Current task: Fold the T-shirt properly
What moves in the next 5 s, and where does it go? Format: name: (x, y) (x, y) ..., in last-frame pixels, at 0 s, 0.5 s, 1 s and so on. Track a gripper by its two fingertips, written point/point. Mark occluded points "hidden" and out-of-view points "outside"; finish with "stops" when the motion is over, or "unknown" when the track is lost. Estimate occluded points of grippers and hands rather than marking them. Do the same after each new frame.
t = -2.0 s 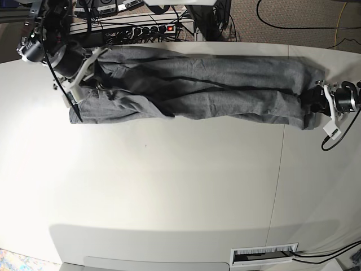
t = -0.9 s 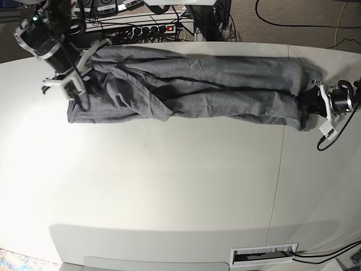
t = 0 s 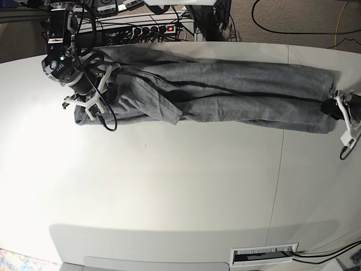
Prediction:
grey T-shirt: (199, 91) (200, 91) (199, 91) (197, 90) (193, 90) (187, 92) (181, 93) (178, 93) stops
robot's left gripper: (330, 117)/(322, 112) (330, 116)/(321, 112) (335, 112)/(326, 109) (320, 105)/(317, 104) (314, 117)/(312, 117) (293, 116)/(292, 115) (253, 113)/(252, 111) (230, 109)/(229, 107) (220, 90)/(219, 88) (219, 102)/(217, 100) (212, 105)/(206, 98)
robot's right gripper: (109, 98)/(108, 99) (101, 100)/(100, 100) (101, 100)/(100, 100) (101, 100)/(100, 100) (101, 100)/(101, 100) (101, 101)/(101, 101) (108, 102)/(107, 102) (128, 109)/(127, 109) stops

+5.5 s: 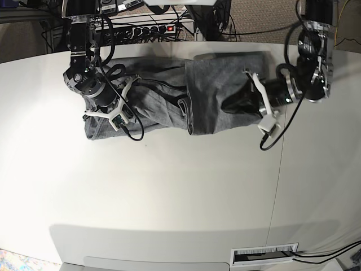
grey T-shirt: (177, 94) (176, 95) (175, 96) (175, 97) (175, 97) (175, 97) (176, 97) (176, 97) (177, 98) (180, 101) (200, 104)
robot's left gripper: (223, 110)/(222, 109) (242, 101)/(241, 100) (249, 105)/(248, 105) (247, 104)/(246, 103) (247, 103)/(246, 103) (247, 103)/(246, 102) (246, 103)/(246, 102) (246, 103)/(246, 102) (240, 102)/(240, 101) (210, 89)/(210, 89) (220, 96)/(219, 95)
robot's right gripper: (127, 110)/(127, 110) (112, 114)/(111, 115) (85, 108)/(72, 111) (96, 104)/(85, 106) (95, 102)/(78, 105) (102, 104)/(87, 104) (121, 100)/(107, 101) (131, 96)/(123, 97) (126, 103)/(124, 103) (149, 121)/(147, 123) (204, 110)/(202, 111)

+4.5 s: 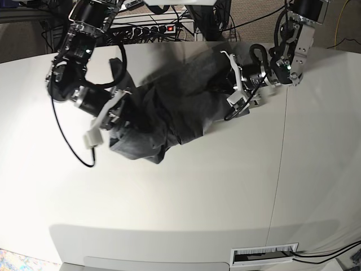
grey T-shirt: (180, 102) (202, 104) (209, 107) (219, 109) (226, 103) (229, 100) (235, 98) (234, 99) (234, 99) (236, 101) (240, 105)
robot's left gripper: (211, 90)/(210, 90) (221, 96)/(220, 96) (256, 103)/(255, 102) (268, 104)/(267, 104) (265, 104)/(264, 103) (265, 103)/(264, 103) (278, 114)/(277, 113) (287, 123)/(286, 122) (246, 86)/(245, 86) (261, 83)/(261, 83) (290, 140)/(289, 140)
robot's right gripper: (152, 121)/(151, 123) (205, 111)/(203, 112) (200, 124)/(198, 126) (214, 122)/(212, 124) (244, 101)/(243, 103) (258, 95)/(252, 106) (230, 130)/(228, 134) (207, 165)/(207, 166) (207, 166)/(207, 166) (194, 141)/(194, 141) (197, 125)/(197, 125)

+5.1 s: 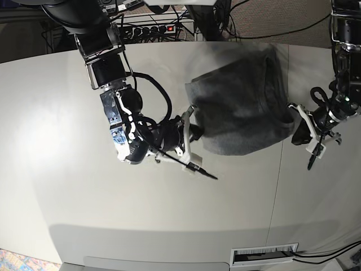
grey T-shirt: (241, 106) (241, 106) (241, 106) (242, 104) (244, 99) (248, 112) (248, 112) (249, 115) (252, 118) (255, 122) (256, 123)
robot's left gripper: (294, 144)/(293, 144) (260, 115)/(259, 115) (239, 77)/(239, 77) (242, 69)/(242, 68) (262, 71)/(262, 71) (285, 119)/(284, 119) (282, 133)/(281, 132) (238, 110)/(238, 109) (252, 84)/(252, 83) (283, 108)/(282, 107) (256, 120)/(256, 119)
robot's right gripper: (195, 127)/(195, 127) (206, 169)/(206, 169) (215, 170)/(214, 171) (224, 158)/(224, 158) (216, 135)/(216, 135) (194, 124)/(194, 124) (185, 118)/(185, 119) (173, 138)/(173, 138) (172, 137)/(172, 138) (173, 139)/(173, 139) (158, 144)/(158, 145)

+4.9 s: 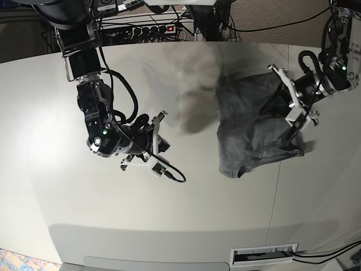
grey T-shirt: (256, 123) (256, 123) (257, 126) (289, 143) (296, 145) (296, 138) (295, 134) stops
robot's left gripper: (262, 117)/(262, 117) (245, 127)/(244, 127) (237, 121)/(237, 121) (271, 143)/(270, 143) (279, 140)/(278, 139) (278, 132)/(277, 132) (266, 125)/(266, 124) (256, 77)/(255, 77) (259, 32)/(258, 31) (258, 9)/(257, 8) (268, 4)/(267, 3)
robot's right gripper: (162, 141)/(162, 142) (134, 139)/(134, 139) (121, 128)/(120, 128) (121, 128)/(121, 128) (123, 128)/(123, 128) (124, 131)/(124, 131) (124, 138)/(123, 138) (115, 91)/(114, 91) (108, 33)/(108, 33) outside outside

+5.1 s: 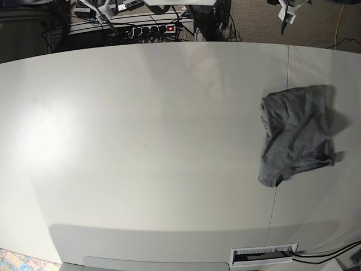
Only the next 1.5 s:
robot's left gripper: (269, 5)/(269, 4) (262, 8)/(262, 8) (253, 7)/(252, 7) (246, 7)/(245, 7)
robot's right gripper: outside outside (145, 7)/(145, 7) (144, 6)/(144, 6)

